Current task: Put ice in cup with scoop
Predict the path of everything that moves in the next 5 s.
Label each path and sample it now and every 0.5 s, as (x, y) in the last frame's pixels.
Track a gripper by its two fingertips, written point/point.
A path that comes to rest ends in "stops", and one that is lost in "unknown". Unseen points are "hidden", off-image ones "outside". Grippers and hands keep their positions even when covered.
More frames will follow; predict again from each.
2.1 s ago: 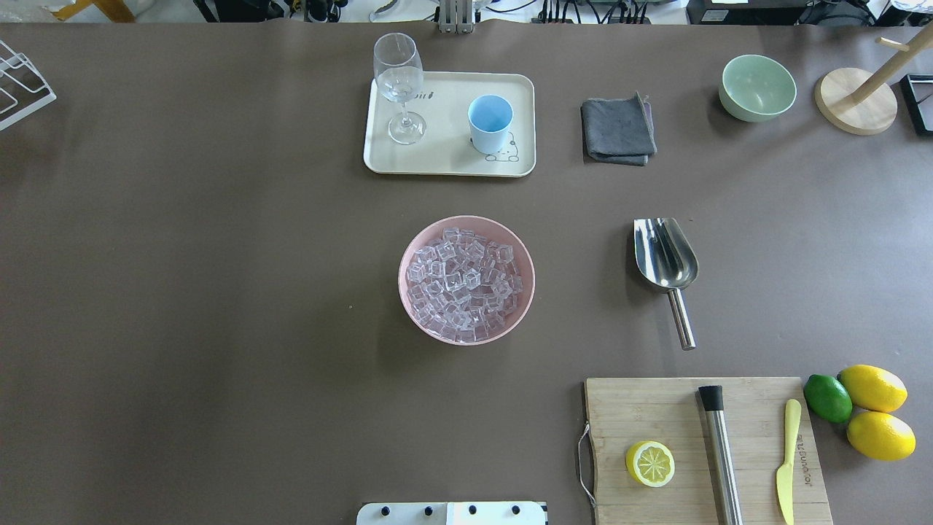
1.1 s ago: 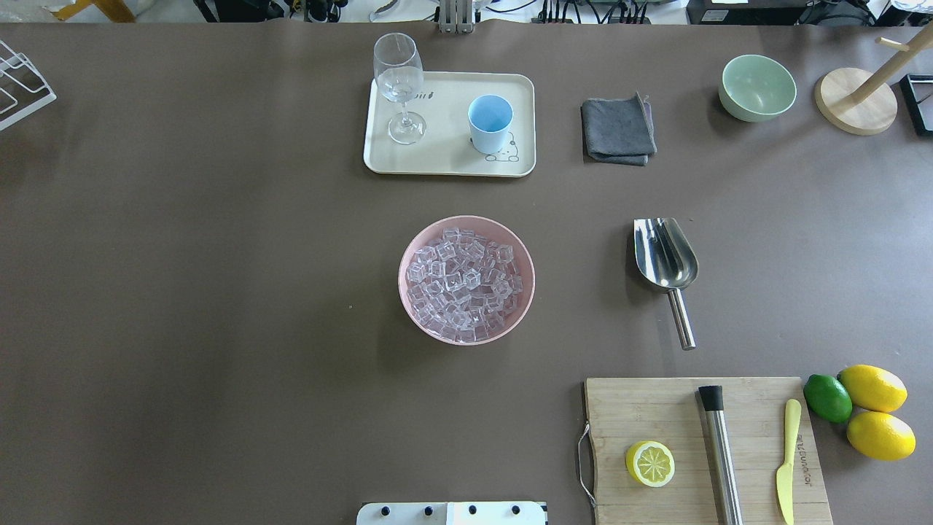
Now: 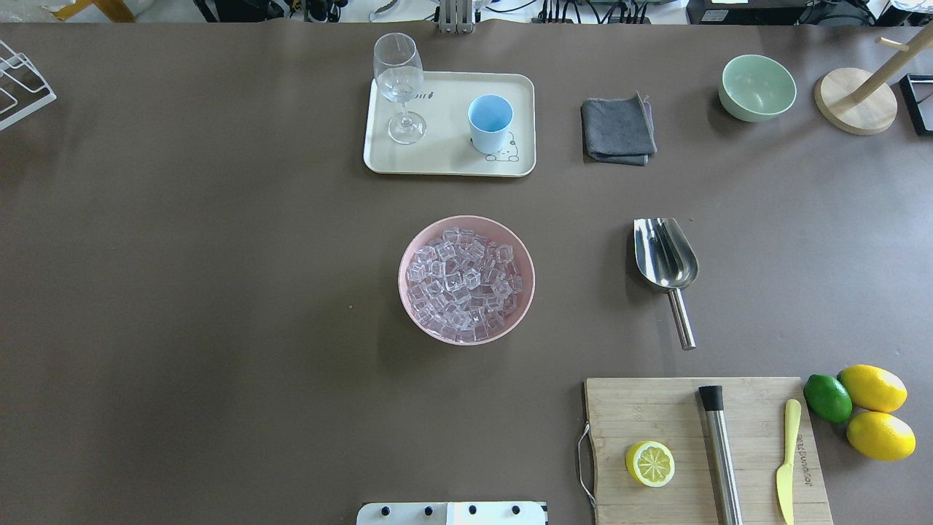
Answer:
metal ice scoop: (669, 267) (669, 267) (669, 267) (669, 267) (669, 267) (669, 267) (669, 267) (669, 267) (672, 267) (679, 262) (702, 241)
robot's left gripper: outside outside (10, 198)/(47, 226) (94, 192)/(123, 229) (197, 222)/(217, 269) (264, 279)/(280, 331) (292, 300)/(309, 354) (310, 306)/(324, 362) (332, 312)/(344, 368) (355, 324)/(365, 380) (372, 316)/(380, 371)
robot's right gripper: outside (851, 271)/(912, 270) (748, 300)/(806, 301) (689, 306)/(746, 309) (664, 333)/(720, 334) (663, 343)/(712, 343) (660, 342)/(707, 341) (668, 343)/(694, 343) (675, 344)/(687, 344) (685, 343)/(698, 343) (748, 297)/(762, 294)

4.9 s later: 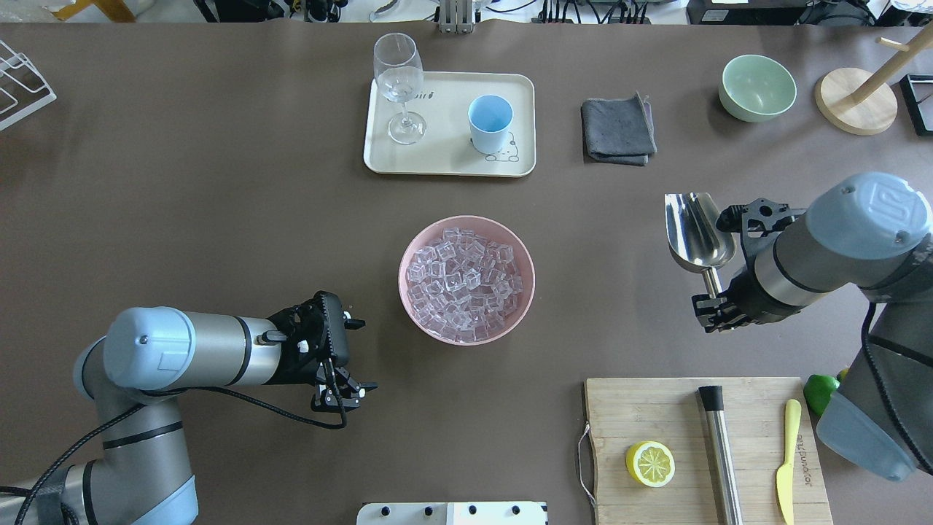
metal ice scoop: (701, 245) (707, 226) (695, 229) (675, 243) (655, 256) hidden hidden hidden hidden (518, 289) (512, 289)
robot's left gripper: (372, 320)/(379, 376) (367, 293)/(375, 347) (376, 277)/(377, 331) (383, 275)/(381, 328) (381, 272)/(379, 325) (381, 272)/(379, 326) (383, 270)/(381, 324) (387, 260)/(387, 313) stops
robot's right gripper: (738, 305)/(752, 302) (766, 295)/(779, 288) (773, 291)/(783, 280) (764, 294)/(773, 280) (761, 298)/(765, 283) (724, 313)/(729, 297) (674, 314)/(680, 297) (647, 310)/(654, 294) (620, 318)/(626, 301) (616, 315)/(622, 299) (600, 309)/(606, 294)

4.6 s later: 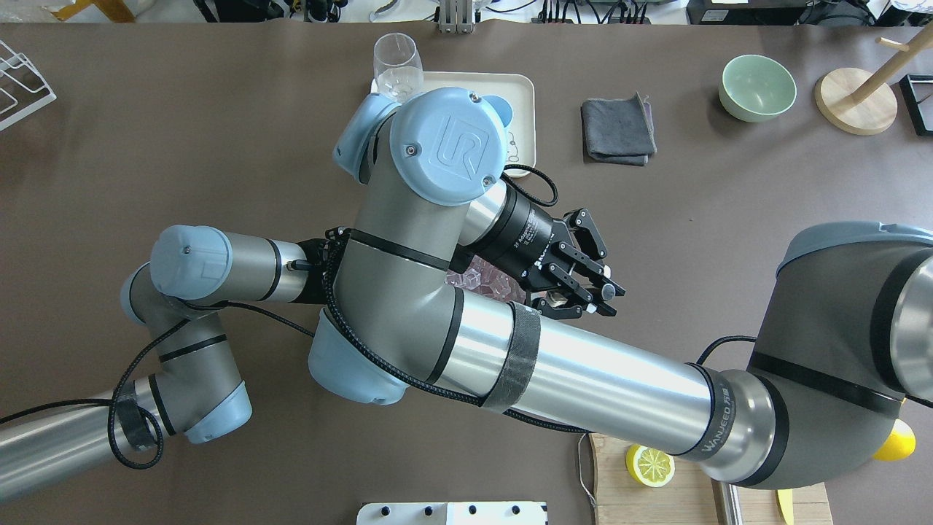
metal ice scoop: (518, 289) (510, 289) (505, 292) (503, 299) (501, 307) (497, 314) (492, 320) (488, 326) (487, 323) (487, 311) (487, 299)
pink bowl of ice: (466, 280) (466, 280) (467, 282) (469, 288) (471, 293) (471, 298) (468, 305) (463, 315) (460, 314) (457, 302) (455, 295)
clear ice cube: hidden hidden hidden hidden hidden (419, 320) (412, 326) (404, 339) (400, 345) (387, 342) (368, 339)
robot's right gripper: (612, 313)/(618, 297) (596, 308)/(602, 293) (583, 313)/(588, 299) (599, 325)/(603, 310) (610, 325)/(612, 311) (598, 329)/(601, 315) (594, 332)/(596, 319) (587, 348)/(589, 335) (585, 351)/(586, 337) (586, 338)/(588, 325) (582, 328)/(584, 314)

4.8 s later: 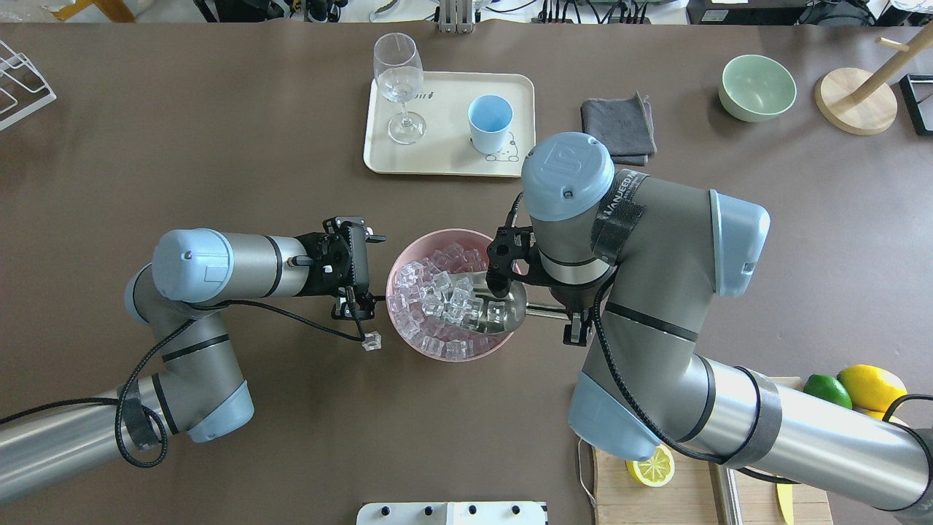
metal ice scoop: (487, 303) (487, 293) (488, 282) (491, 268) (527, 210) (563, 152) (596, 140) (587, 150) (539, 147) (499, 144) (488, 142)
clear ice cube: (372, 341) (363, 336) (354, 331) (345, 327) stops
robot's left gripper: (383, 242)/(387, 295) (382, 242)/(387, 295) (376, 237)/(381, 290) (364, 234)/(369, 289) (307, 250)/(312, 309) (195, 250)/(203, 309) (27, 203)/(55, 257) outside outside outside outside
robot's right gripper: (584, 332)/(586, 318) (581, 322)/(583, 308) (582, 307)/(584, 293) (593, 280)/(594, 266) (609, 255)/(614, 242) (613, 239)/(625, 232) (618, 232)/(632, 229) (590, 245)/(605, 244) (523, 219)/(537, 219) (480, 202)/(495, 205) (473, 191)/(488, 194)

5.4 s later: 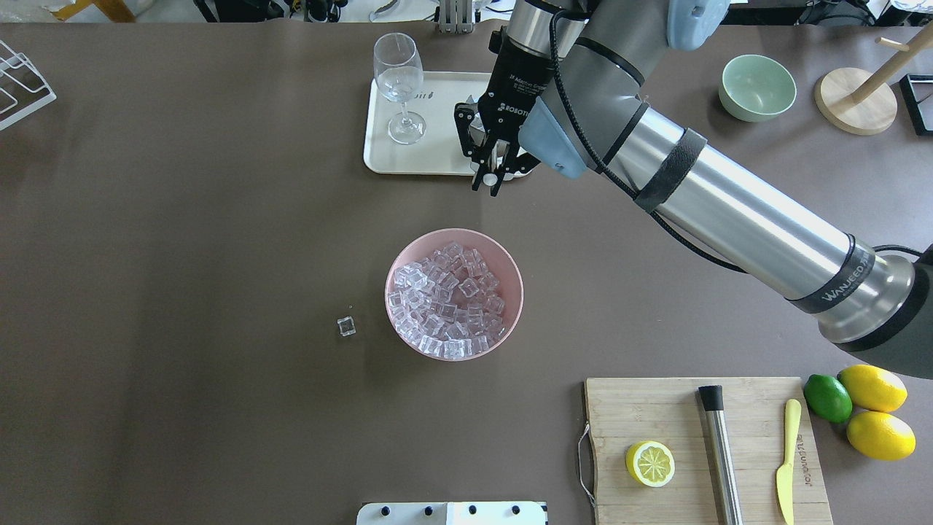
metal ice scoop: (491, 140) (493, 140) (493, 140) (496, 141) (516, 148) (593, 176) (633, 215) (650, 239) (665, 256) (672, 266) (671, 269)
robot's right gripper: (475, 189)/(490, 193) (477, 189)/(491, 193) (478, 188)/(492, 193) (481, 189)/(495, 194) (526, 205)/(540, 208) (612, 263)/(626, 264) (645, 316)/(659, 316) (668, 333)/(681, 333) (674, 344)/(687, 344) stops

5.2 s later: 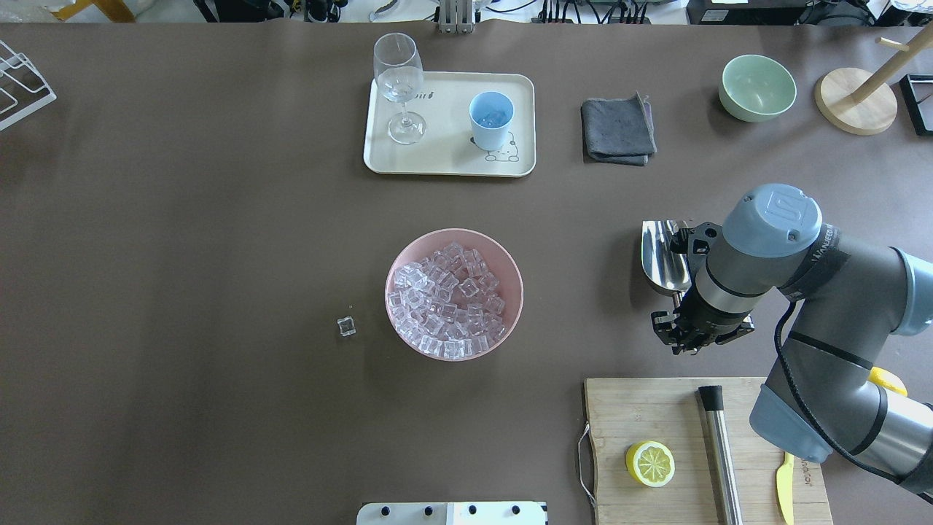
robot's right gripper: (675, 350)/(688, 350) (664, 348)/(678, 348) (647, 347)/(692, 347) (643, 345)/(698, 345) (655, 319)/(714, 318) (732, 266)/(792, 260) (899, 247)/outside outside outside outside outside

